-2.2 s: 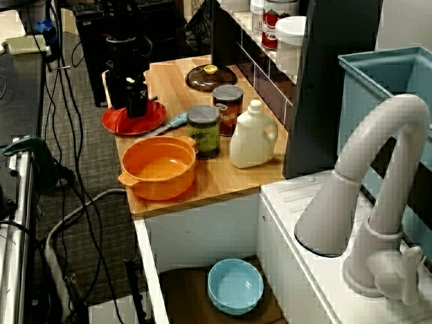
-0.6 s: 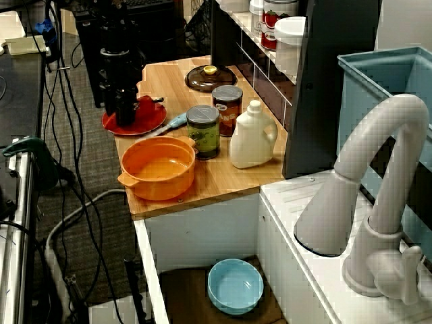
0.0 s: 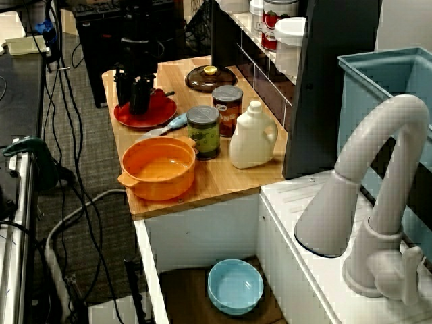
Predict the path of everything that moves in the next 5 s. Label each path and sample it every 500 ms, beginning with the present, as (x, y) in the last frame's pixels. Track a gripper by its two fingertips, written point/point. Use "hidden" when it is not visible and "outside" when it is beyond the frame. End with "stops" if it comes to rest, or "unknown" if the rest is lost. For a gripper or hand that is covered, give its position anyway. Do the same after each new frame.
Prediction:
red chili pepper: (145, 103) (148, 74) (148, 69) (146, 102) (145, 138) (152, 153) (154, 155) stops
black robot gripper: (126, 107)/(138, 113) (127, 77)/(139, 84) (126, 73)/(137, 81) (124, 107)/(133, 115) (124, 142)/(132, 153) (128, 158)/(137, 169) (129, 155)/(140, 167) (129, 147)/(143, 162) (120, 110)/(135, 120) (114, 80)/(130, 86) (129, 89)/(147, 95)

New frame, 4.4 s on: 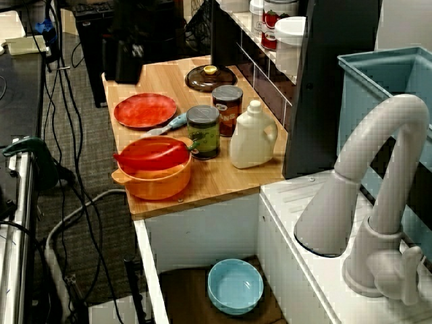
red plate: (145, 111) (145, 111) (145, 111) (145, 111) (145, 111) (145, 111) (145, 108) (145, 101) (142, 100) (145, 104) (148, 108)
toy knife with blue handle: (164, 128) (164, 128) (164, 128) (164, 128) (164, 128) (164, 128) (164, 128) (164, 128) (163, 128) (157, 121) (151, 113)
black robot gripper: (111, 78)/(127, 84) (126, 87)/(144, 93) (141, 97)/(161, 102) (151, 107)/(170, 113) (156, 113)/(176, 119) (163, 112)/(182, 118) (168, 115)/(188, 122) (169, 119)/(188, 125) (169, 121)/(184, 130) (165, 117)/(178, 124) (161, 113)/(171, 118)

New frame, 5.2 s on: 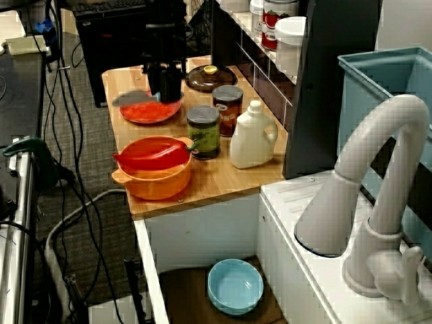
red plate: (150, 107) (150, 107) (150, 107) (150, 107) (150, 107) (150, 107) (150, 107) (150, 107) (150, 107) (157, 107) (159, 109)
toy knife with blue handle: (148, 98) (140, 68) (133, 39) (125, 14) (126, 12) (128, 22) (134, 43) (145, 70) (156, 97) (161, 103) (163, 105)
black robot gripper: (159, 97)/(169, 103) (153, 67)/(164, 73) (147, 39)/(157, 45) (140, 13)/(149, 19) (138, 10)/(147, 16) (139, 19)/(148, 25) (143, 38)/(153, 44) (153, 66)/(164, 72) (165, 92)/(175, 98) (158, 99)/(175, 102) (155, 93)/(174, 95)

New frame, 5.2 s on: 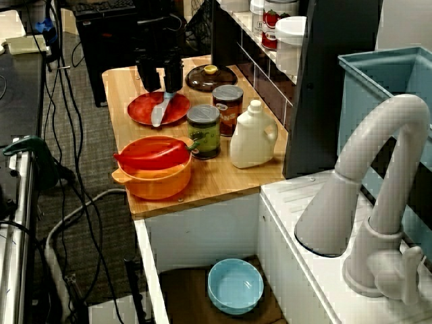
black robot gripper: (153, 90)/(173, 92) (155, 81)/(175, 83) (168, 82)/(185, 85) (172, 88)/(186, 93) (163, 95)/(174, 102) (152, 96)/(159, 105) (140, 98)/(144, 108) (133, 100)/(136, 111) (134, 117)/(136, 132) (128, 122)/(131, 137) (128, 127)/(131, 141)

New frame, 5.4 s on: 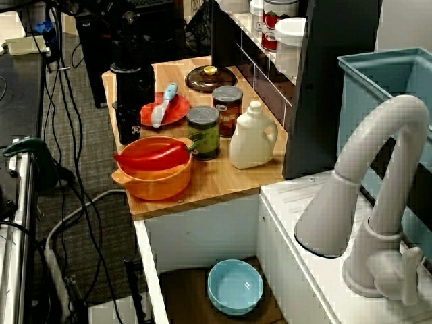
red chili pepper: (156, 157) (156, 157) (159, 160) (145, 177) (143, 182) stops
orange pot: (154, 168) (154, 168) (156, 170) (142, 186) (140, 190) stops
black robot gripper: (128, 131)/(130, 144) (130, 135)/(133, 150) (137, 143)/(142, 155) (151, 151)/(158, 162) (158, 153)/(165, 161) (153, 147)/(161, 153) (149, 140)/(157, 145) (147, 117)/(154, 121) (151, 95)/(159, 99) (165, 77)/(174, 80) (174, 72)/(189, 76)

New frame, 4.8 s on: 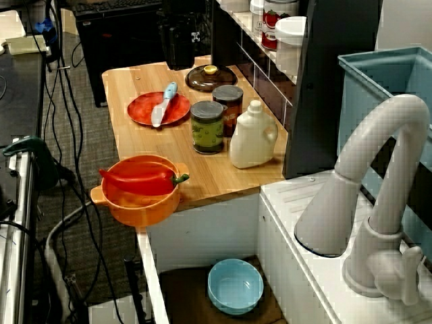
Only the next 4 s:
black robot gripper: (173, 67)/(184, 69) (179, 80)/(198, 86) (195, 89)/(213, 100) (212, 99)/(229, 114) (222, 107)/(240, 125) (224, 114)/(242, 131) (226, 121)/(245, 138) (213, 127)/(233, 142) (206, 129)/(227, 142)

